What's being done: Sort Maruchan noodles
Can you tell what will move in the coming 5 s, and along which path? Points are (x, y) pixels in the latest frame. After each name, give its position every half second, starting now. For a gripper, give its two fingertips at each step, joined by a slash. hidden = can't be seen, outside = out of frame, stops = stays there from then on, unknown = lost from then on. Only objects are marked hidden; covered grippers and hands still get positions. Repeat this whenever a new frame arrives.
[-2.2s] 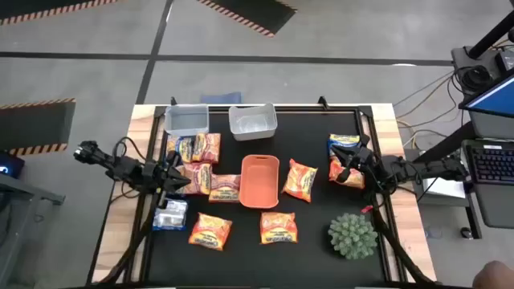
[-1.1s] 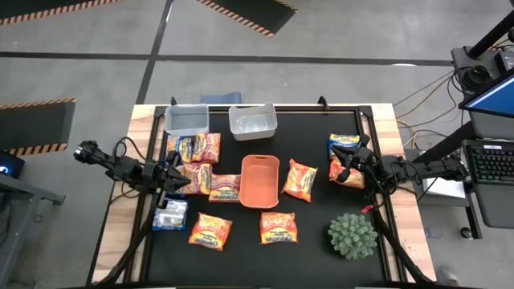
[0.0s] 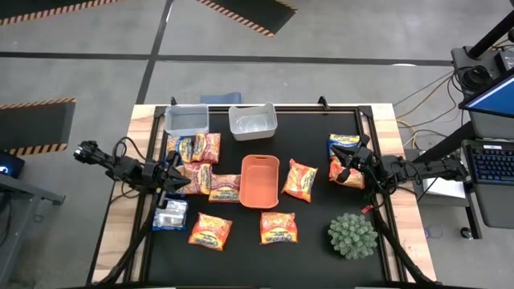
left gripper: (191, 181)/(179, 159) (191, 181)/(179, 159) (191, 181)/(179, 159) (191, 181)/(179, 159) (191, 181)/(179, 159) (191, 181)/(179, 159) (191, 181)/(179, 159) (191, 181)/(179, 159) (187, 183)/(179, 162) (184, 185)/(179, 164) (187, 184)/(187, 166)
right gripper: (331, 147)/(342, 165) (331, 147)/(342, 165) (331, 147)/(342, 165) (331, 147)/(342, 165) (331, 147)/(342, 165) (331, 147)/(342, 165) (331, 146)/(343, 163) (331, 145)/(343, 161) (334, 138)/(346, 156) (337, 131)/(349, 150) (338, 128)/(349, 147)

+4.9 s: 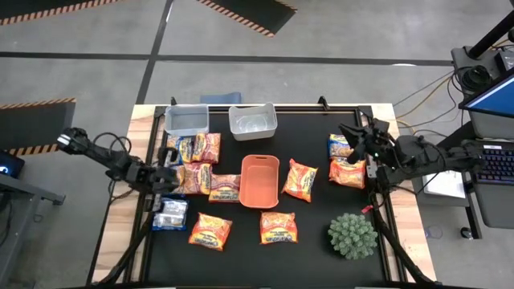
left gripper: (181, 186)/(178, 166) (214, 173)/(223, 168) (230, 167)/(238, 161) (223, 157)/(235, 144) stops
right gripper: (339, 125)/(351, 145) (335, 141)/(343, 155) (320, 144)/(328, 160) (315, 160)/(321, 172) (307, 164)/(315, 174) (303, 163)/(314, 174) (302, 166)/(312, 176) (303, 168)/(311, 177) (306, 169)/(311, 175) (307, 169)/(310, 173) (302, 169)/(305, 172)

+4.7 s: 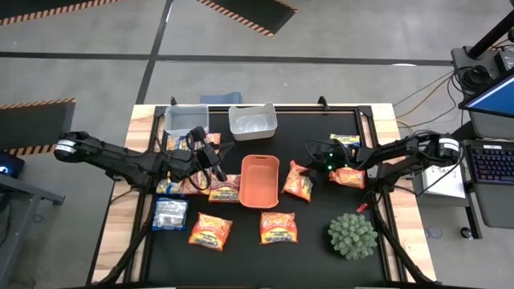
orange Maruchan noodle packet: (298, 181) (295, 181) (294, 171) (294, 165) stops
right gripper: (307, 169)/(310, 173) (299, 169)/(302, 172) (297, 161)/(300, 164) (299, 155)/(301, 158) (304, 154)/(306, 158) (307, 152)/(310, 158) (304, 151)/(309, 160) (300, 154)/(305, 164) (297, 156)/(302, 166) stops

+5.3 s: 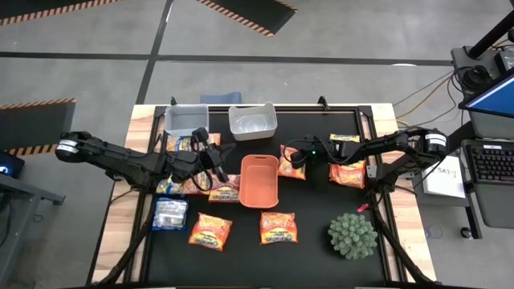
orange Maruchan noodle packet: (292, 162) (291, 156) (288, 153) (288, 153) (291, 153) (294, 156) stops
left gripper: (225, 157)/(236, 144) (225, 157)/(236, 144) (232, 157)/(241, 146) (248, 157)/(254, 150) (257, 157)/(263, 150) (257, 158)/(263, 151) (260, 159)/(266, 153) (268, 162)/(272, 156) (280, 163)/(284, 158) (285, 163)/(289, 157) (287, 163)/(288, 155)
right gripper: (295, 155)/(300, 165) (297, 147)/(301, 158) (298, 143)/(303, 156) (294, 146)/(299, 159) (296, 147)/(301, 161) (304, 147)/(307, 159) (310, 140)/(313, 151) (313, 134)/(317, 145) (314, 139)/(317, 151) (304, 144)/(308, 156) (302, 143)/(307, 155)

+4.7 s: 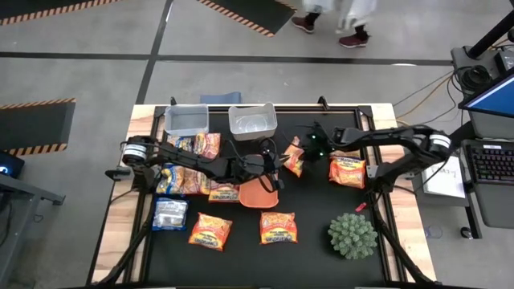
left gripper: (285, 162)/(290, 156) (288, 164)/(287, 154) (295, 165)/(289, 153) (304, 166)/(296, 154) (303, 165)/(297, 154) (302, 164)/(298, 155) (301, 164)/(298, 156) (300, 164)/(297, 156) stops
right gripper: (300, 146)/(304, 159) (303, 141)/(309, 152) (306, 137)/(312, 148) (308, 136)/(314, 148) (310, 136)/(315, 148) (311, 136)/(317, 148) (312, 136)/(318, 148) (310, 137)/(317, 150) stops

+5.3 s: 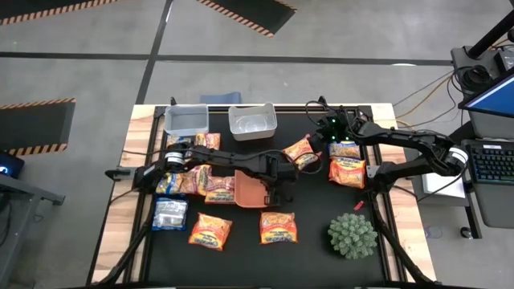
left gripper: (296, 166)/(289, 158) (301, 163)/(296, 151) stops

